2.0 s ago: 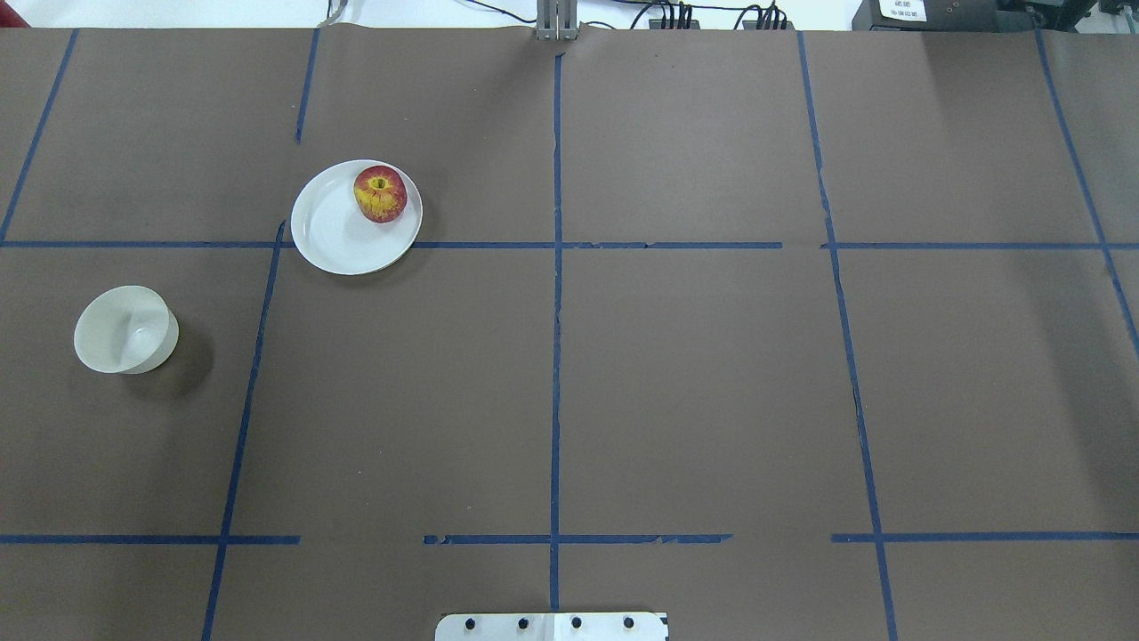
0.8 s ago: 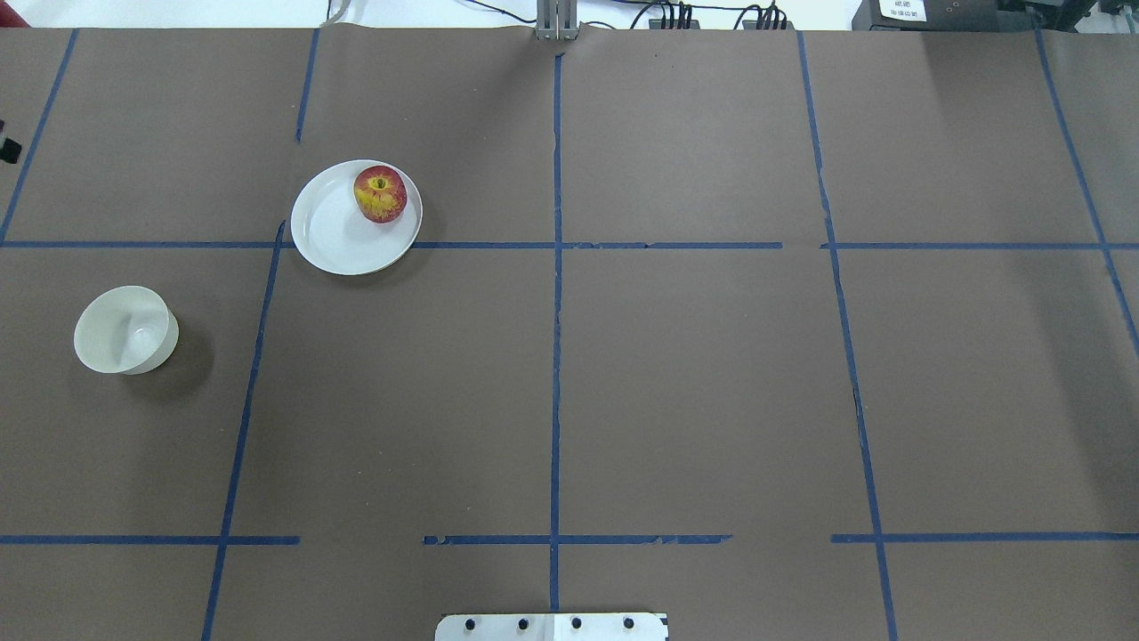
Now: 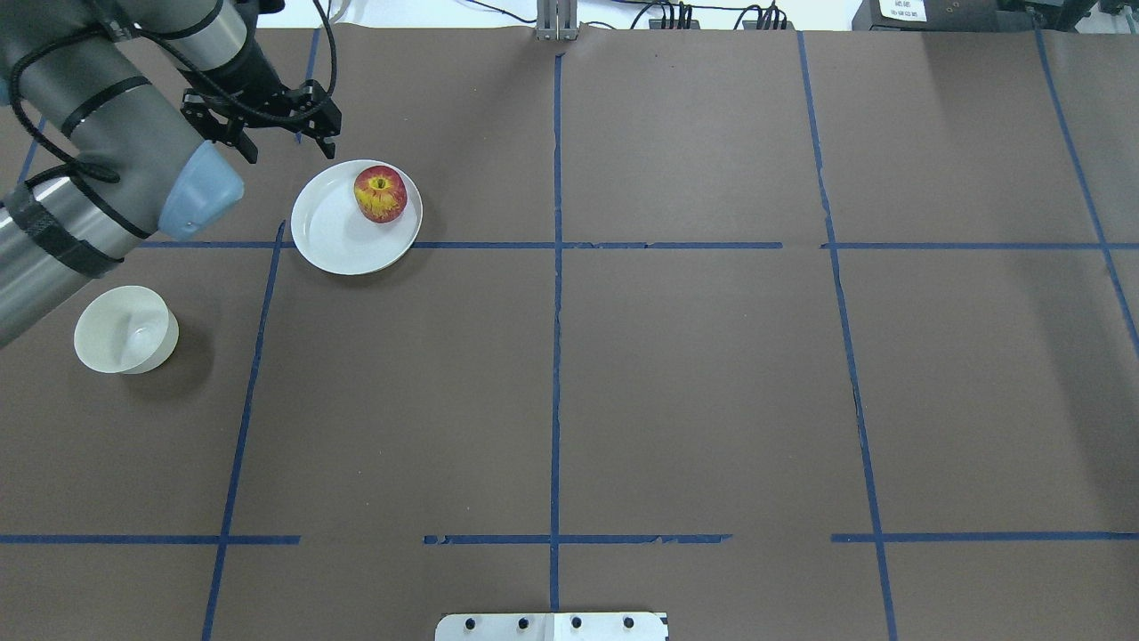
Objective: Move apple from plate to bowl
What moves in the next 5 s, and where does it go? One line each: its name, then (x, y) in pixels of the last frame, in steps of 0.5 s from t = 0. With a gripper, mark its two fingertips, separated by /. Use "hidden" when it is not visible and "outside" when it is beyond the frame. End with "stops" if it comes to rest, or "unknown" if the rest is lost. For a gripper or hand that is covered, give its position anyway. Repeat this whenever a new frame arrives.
red-yellow apple: (379, 192) (379, 192) (379, 192) (379, 192) (379, 192) (379, 192) (340, 169) (254, 184) (157, 242) (79, 288) (99, 284)
robot's left gripper: (260, 157)/(331, 153) (329, 170)/(394, 165) (344, 184)/(406, 179) (352, 198)/(413, 194) (353, 206)/(413, 202) (361, 205)/(406, 202) (328, 163)/(377, 160) (221, 196)/(277, 195) (63, 289)/(120, 288) (61, 300)/(114, 299) (77, 293)/(129, 292)

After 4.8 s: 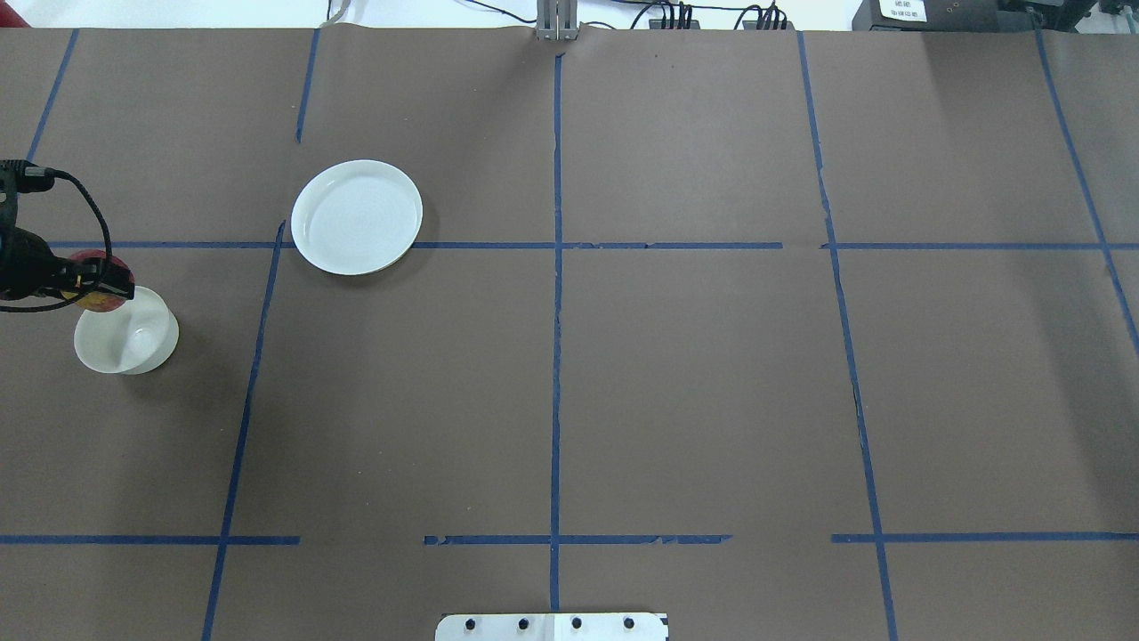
red-yellow apple: (100, 280) (98, 293) (103, 325) (111, 335) (124, 335) stops
robot's left gripper: (77, 292)/(129, 291) (75, 304)/(127, 302) (83, 339)/(133, 335) (91, 346)/(141, 342) (81, 344)/(147, 339) (70, 322)/(135, 319) outside/(33, 256) outside outside outside outside

